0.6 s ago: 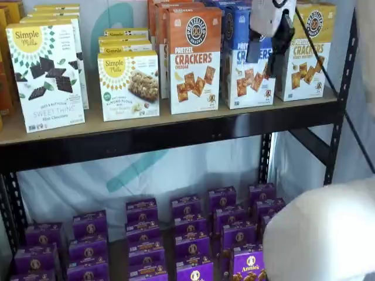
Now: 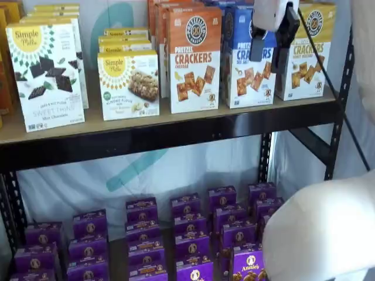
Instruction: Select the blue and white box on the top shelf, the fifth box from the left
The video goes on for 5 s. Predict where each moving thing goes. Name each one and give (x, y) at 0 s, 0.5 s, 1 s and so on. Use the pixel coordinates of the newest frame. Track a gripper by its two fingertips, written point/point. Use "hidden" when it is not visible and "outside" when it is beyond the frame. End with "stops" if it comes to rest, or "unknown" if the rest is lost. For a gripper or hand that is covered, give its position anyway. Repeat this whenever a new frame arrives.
black two-finger gripper: (255, 60)/(276, 71) (246, 40)/(263, 56) (239, 19)/(252, 41) (236, 5)/(245, 27) (235, 0)/(242, 16) (236, 1)/(241, 13) (237, 2)/(242, 14) (242, 9)/(248, 20) (244, 12)/(250, 23) (245, 15)/(251, 26) (247, 18)/(253, 29)

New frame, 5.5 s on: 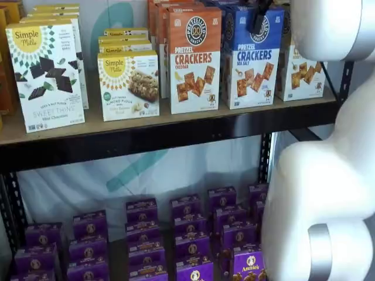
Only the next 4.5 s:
blue and white pretzel crackers box: (252, 57) (252, 57) (253, 57) (252, 57) (252, 57) (254, 57) (259, 56) (265, 58) (272, 72) (277, 81)
black two-finger gripper: (248, 22)/(255, 32) (251, 23)/(258, 33) (252, 22)/(260, 31) (250, 23)/(257, 33) (248, 24)/(255, 34) (249, 23)/(256, 34) (254, 22)/(262, 32) (260, 23)/(269, 33) (265, 35)/(277, 47) (269, 42)/(281, 55)

